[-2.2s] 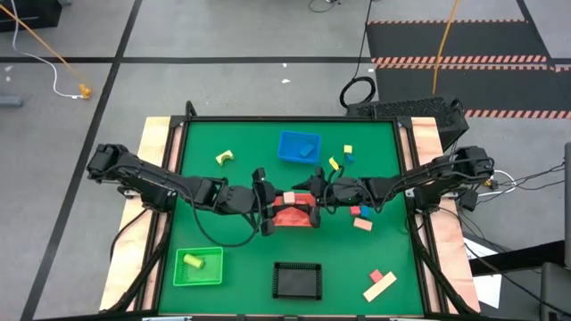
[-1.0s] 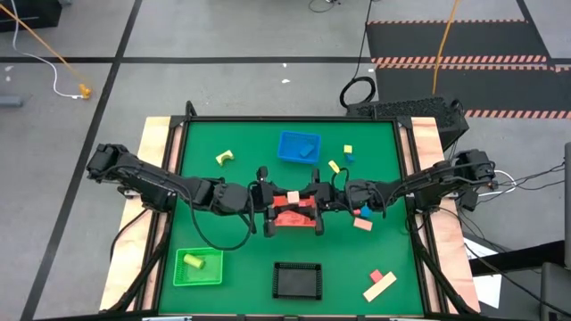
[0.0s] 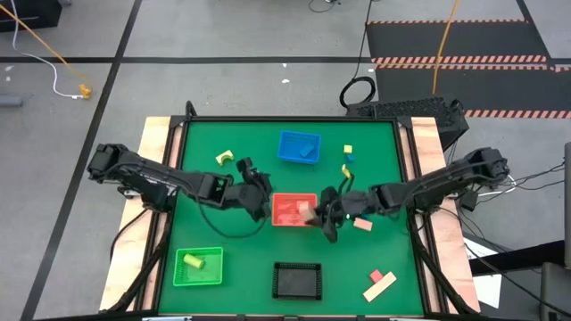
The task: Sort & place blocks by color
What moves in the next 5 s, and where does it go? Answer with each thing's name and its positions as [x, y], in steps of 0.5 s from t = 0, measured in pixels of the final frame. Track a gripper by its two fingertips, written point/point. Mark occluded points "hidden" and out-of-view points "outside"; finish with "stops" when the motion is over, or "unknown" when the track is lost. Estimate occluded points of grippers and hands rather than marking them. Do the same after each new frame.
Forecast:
plain wooden block: [307, 212] [305, 239] [303, 265] [302, 280] [295, 278] stops
lime green arch block: [225, 157] hidden hidden hidden hidden hidden hidden [227, 157] [239, 160] [252, 202] [223, 232]
robot's left gripper: [270, 174]/[275, 186] [239, 162]/[244, 170] [214, 158]/[221, 166] [217, 152]/[223, 160] [222, 152]/[228, 160] [218, 154]/[225, 161] [218, 159]/[224, 165] [221, 160]/[225, 164] [235, 163]/[239, 168] [250, 205]/[252, 211] [218, 264]/[219, 270]
robot's right gripper: [305, 221]/[306, 215] [300, 257]/[299, 251] [303, 284]/[302, 278] [304, 290]/[304, 283] [302, 295]/[301, 282] [302, 297]/[299, 280] [298, 291]/[295, 274] [298, 291]/[295, 274] [292, 280]/[291, 265] [293, 269]/[291, 252] [306, 259]/[303, 242]

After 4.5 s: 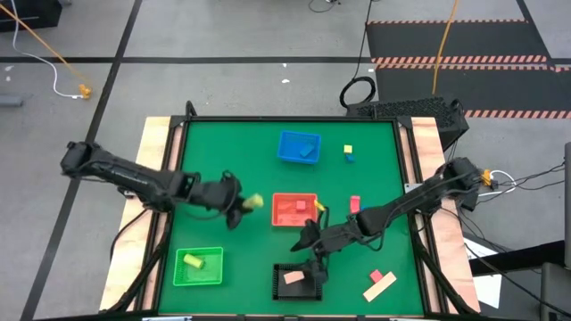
lime green arch block: [252, 202] [223, 232] [201, 257] [206, 259] stops
lime green cylinder: [194, 261] hidden hidden [187, 271] stops
small blue block: [350, 158] [350, 158] [350, 158] [350, 158] hidden hidden [350, 158] [350, 158] [348, 158] [344, 158] [338, 156]
robot's left gripper: [250, 205]/[252, 211] [218, 264]/[219, 270] [188, 261]/[192, 266] [191, 265]/[197, 277] [239, 244]/[240, 255] [260, 204]/[261, 217] [262, 185]/[266, 198] [262, 178]/[266, 190] stops
robot's right gripper: [293, 269]/[291, 252] [306, 259]/[303, 242] [312, 255]/[310, 239] [309, 247]/[309, 231] [322, 183]/[331, 170] [341, 166]/[354, 161] [343, 160]/[354, 157] [344, 162]/[355, 157] [341, 160]/[352, 155] [345, 160]/[347, 160] [336, 162]/[337, 161]

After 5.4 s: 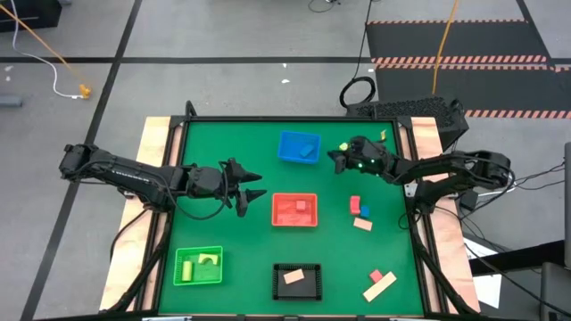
small blue block: [331, 154] [326, 145] [321, 136] [316, 133] [313, 139] [310, 145] stops
robot's left gripper: [262, 178]/[267, 191] [264, 176]/[268, 189] [265, 171]/[269, 185] [264, 166]/[269, 179] [264, 165]/[269, 178] [264, 166]/[269, 178] [263, 168]/[268, 180] [264, 168]/[268, 180] [264, 168]/[268, 180] [264, 168]/[269, 180] [264, 170]/[268, 186]
robot's right gripper: [327, 151]/[328, 151] [322, 142]/[323, 141] [316, 130]/[317, 130] [308, 131]/[309, 131] [302, 140]/[303, 139] [300, 143]/[304, 140] [311, 139]/[318, 132] [337, 143]/[346, 137] [340, 145]/[349, 140] [339, 150]/[345, 147] [334, 141]/[338, 139]

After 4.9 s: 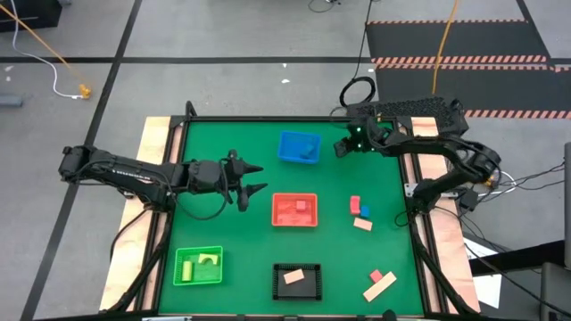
lime green cube: [341, 147] [318, 152] [298, 165] [279, 173] [274, 180] [267, 192] [239, 227] [221, 248] hidden [211, 272] [211, 272]
robot's left gripper: [264, 169]/[268, 184] [272, 166]/[275, 183] [282, 165]/[287, 181] [283, 166]/[288, 181] [282, 170]/[285, 179] [279, 176]/[282, 185] [256, 218]/[257, 226] [207, 268]/[209, 274] [191, 263]/[197, 270] [202, 257]/[207, 264] [231, 233]/[234, 240]
robot's right gripper: [338, 143]/[342, 141] [306, 150]/[307, 148] [296, 163]/[296, 160] [275, 174]/[275, 171] [273, 179]/[273, 175] [286, 180]/[287, 174] [311, 193]/[314, 186] [317, 199]/[321, 192] [326, 205]/[331, 199] [334, 206]/[340, 200] [351, 196]/[360, 193]

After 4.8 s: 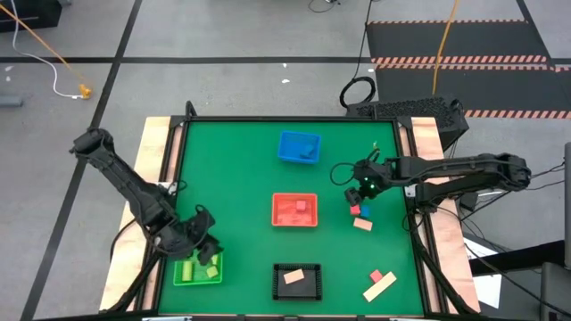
robot's left gripper: [219, 244]/[223, 250] [241, 224]/[243, 233] [243, 219]/[246, 228] [244, 218]/[246, 227] [244, 218]/[247, 226] [244, 218]/[247, 226] [244, 217]/[247, 226] [245, 218]/[248, 226] stops
robot's right gripper: [346, 200]/[354, 196] [350, 199]/[360, 195] [350, 201]/[358, 196] [352, 196]/[354, 194] [351, 193]/[354, 190] [354, 199]/[361, 193] [362, 194]/[362, 194] [348, 203]/[352, 200] [348, 211]/[352, 205] [349, 220]/[351, 212] [331, 198]/[331, 188]

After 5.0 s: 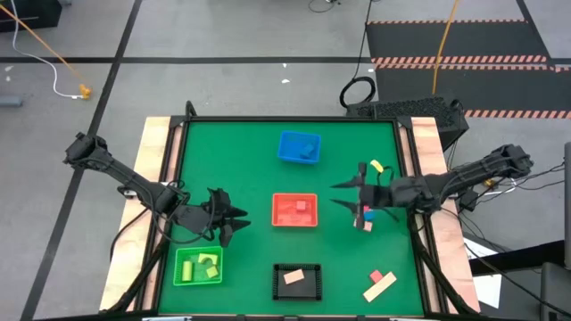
red oblong block: [363, 208] [363, 208] [363, 208] [362, 209] [361, 210] [350, 207] [332, 204] [308, 203] [306, 211] [301, 215] [297, 218]
robot's left gripper: [248, 214]/[251, 223] [249, 212]/[252, 221] [249, 206]/[253, 214] [249, 205]/[253, 214] [249, 205]/[253, 214] [249, 205]/[253, 214] [249, 205]/[253, 214] [249, 205]/[253, 214] [249, 205]/[253, 214] [249, 201]/[253, 210] [249, 200]/[253, 209]
robot's right gripper: [331, 198]/[331, 188] [337, 174]/[340, 165] [368, 208]/[369, 197] [357, 215]/[357, 202] [354, 217]/[353, 205] [354, 214]/[354, 208] [329, 196]/[330, 189] [299, 205]/[299, 198] [295, 214]/[296, 207] [296, 217]/[296, 207] [314, 220]/[316, 206]

